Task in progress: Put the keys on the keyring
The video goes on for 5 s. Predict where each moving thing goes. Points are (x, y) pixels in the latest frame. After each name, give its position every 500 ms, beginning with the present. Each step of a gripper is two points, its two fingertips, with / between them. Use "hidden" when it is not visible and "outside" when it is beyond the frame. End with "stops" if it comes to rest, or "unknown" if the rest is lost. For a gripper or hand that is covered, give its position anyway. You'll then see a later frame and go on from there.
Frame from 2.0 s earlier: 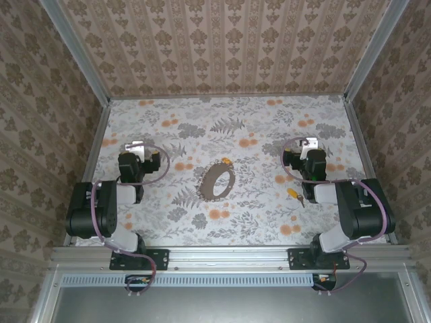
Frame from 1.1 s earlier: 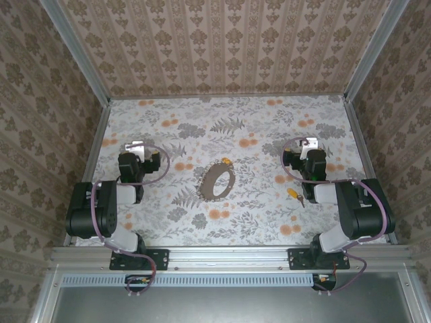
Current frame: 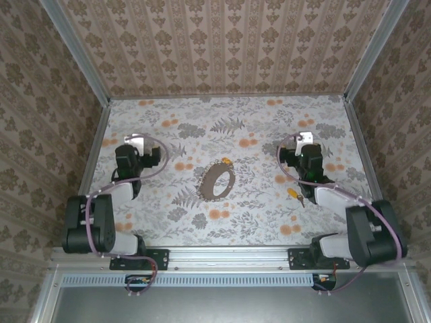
robot's left gripper: (131, 146)/(155, 147) (147, 142)/(171, 141) (158, 163)/(176, 159) stops
robot's right gripper: (283, 146)/(307, 144) (247, 171)/(268, 162) (221, 194)/(228, 186) (207, 198)/(212, 192) (211, 202)/(213, 199) (212, 204)/(214, 201) (210, 203)/(211, 201) (210, 203)/(212, 201) (212, 201)/(212, 201) (213, 198)/(214, 197) (211, 205)/(216, 194)

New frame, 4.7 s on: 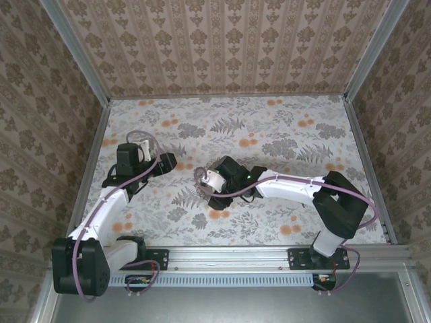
metal oval plate with keyrings: (216, 180) (216, 180) (215, 180) (215, 180) (213, 180) (211, 181) (201, 186) (206, 181) (208, 186) (209, 190) (211, 194)
robot's left gripper: (159, 163)/(174, 158) (159, 163)/(174, 158) (158, 163)/(173, 158) (158, 163)/(173, 158) (158, 162)/(173, 158) (158, 161)/(171, 157) (179, 152)/(185, 155) (197, 163)/(200, 166) (202, 169)/(206, 174) (188, 167)/(195, 169) (168, 164)/(177, 164)
robot's right gripper: (211, 203)/(215, 193) (213, 204)/(217, 194) (210, 198)/(212, 191) (209, 199)/(212, 192) (210, 195)/(210, 194) (211, 193)/(211, 192) (208, 184)/(208, 183) (212, 175)/(212, 174) (214, 169)/(214, 168) (221, 174)/(221, 174) (217, 184)/(222, 178)

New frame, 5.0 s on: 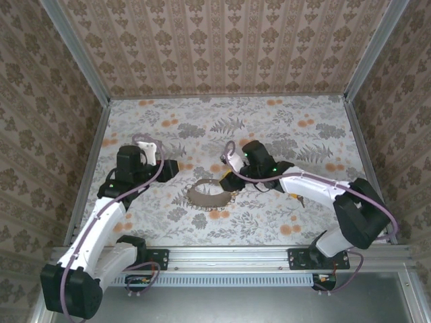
metal oval plate with keyrings: (211, 194) (211, 194) (211, 194) (211, 194) (211, 194) (210, 192) (209, 191) (206, 191) (205, 191) (202, 191) (199, 192)
robot's left gripper: (169, 164)/(178, 164) (165, 167)/(173, 166) (165, 167)/(174, 166) (166, 167)/(174, 166) (166, 167)/(175, 166) (166, 167)/(175, 166) (166, 167)/(175, 166) (165, 167)/(174, 166) (166, 166)/(174, 165) (178, 157)/(184, 160) (198, 165)/(199, 168)
robot's right gripper: (219, 183)/(223, 178) (209, 181)/(215, 174) (221, 188)/(227, 183) (228, 198)/(233, 192) (230, 200)/(233, 196) (229, 199)/(232, 196) (229, 198)/(232, 194) (229, 194)/(230, 193) (227, 193)/(227, 192) (218, 180)/(218, 180) (213, 172)/(213, 171)

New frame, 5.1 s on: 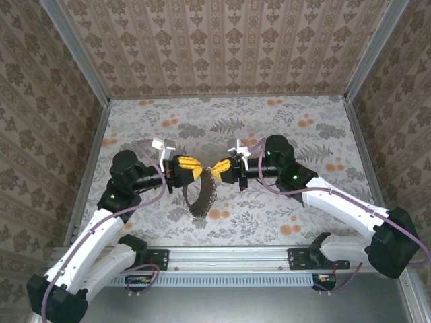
metal oval plate with keyrings: (199, 192) (201, 192) (206, 194) (209, 187) (212, 181) (212, 183) (210, 192) stops
robot's left gripper: (200, 164)/(201, 169) (203, 164)/(204, 170) (206, 167)/(207, 170) (207, 170)/(207, 170) (207, 169)/(207, 170) (205, 166)/(205, 166) (204, 172)/(205, 173) (206, 177)/(207, 177) (206, 177)/(207, 178) (207, 179)/(207, 179) (196, 171)/(198, 177)
robot's right gripper: (212, 172)/(212, 171) (212, 170)/(212, 169) (212, 171)/(212, 171) (212, 172)/(212, 172) (213, 173)/(213, 171) (216, 172)/(217, 166) (216, 173)/(217, 166) (212, 179)/(212, 174) (210, 182)/(210, 176) (210, 180)/(210, 180) (216, 174)/(216, 173)

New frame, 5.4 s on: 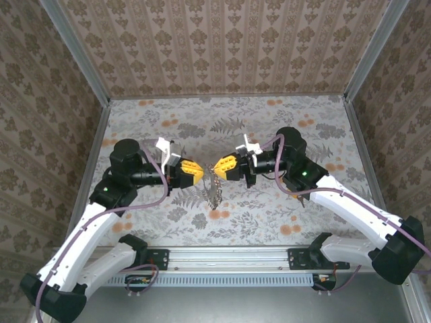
metal oval plate with keyrings: (213, 188) (216, 187) (218, 190) (218, 191) (218, 194) (218, 196) (219, 195) (220, 192) (222, 189) (217, 187) (219, 185)
robot's left gripper: (203, 171)/(203, 174) (207, 168)/(207, 170) (208, 163)/(209, 172) (205, 170)/(206, 178) (210, 170)/(211, 178) (213, 176)/(213, 179) (214, 177)/(214, 177) (212, 170)/(213, 171) (213, 167)/(213, 168) (205, 163)/(208, 170) (208, 170)/(209, 176)

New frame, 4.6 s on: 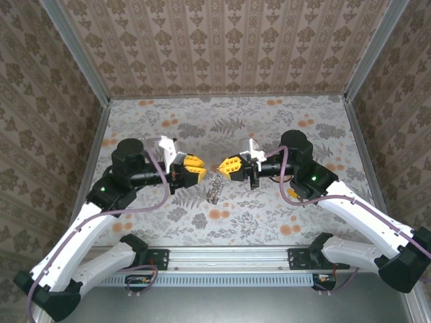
robot's left gripper: (204, 165)/(206, 171) (209, 170)/(209, 176) (213, 171)/(214, 177) (217, 173)/(217, 173) (215, 173)/(215, 173) (213, 175)/(213, 175) (216, 176)/(216, 176) (216, 177)/(216, 178) (217, 173)/(217, 178) stops
robot's right gripper: (220, 170)/(220, 169) (219, 170)/(219, 169) (219, 171)/(219, 171) (219, 171)/(219, 171) (220, 175)/(220, 166) (221, 177)/(221, 168) (219, 180)/(219, 172) (218, 178)/(218, 177) (218, 176)/(218, 176) (218, 174)/(218, 174) (219, 173)/(219, 172)

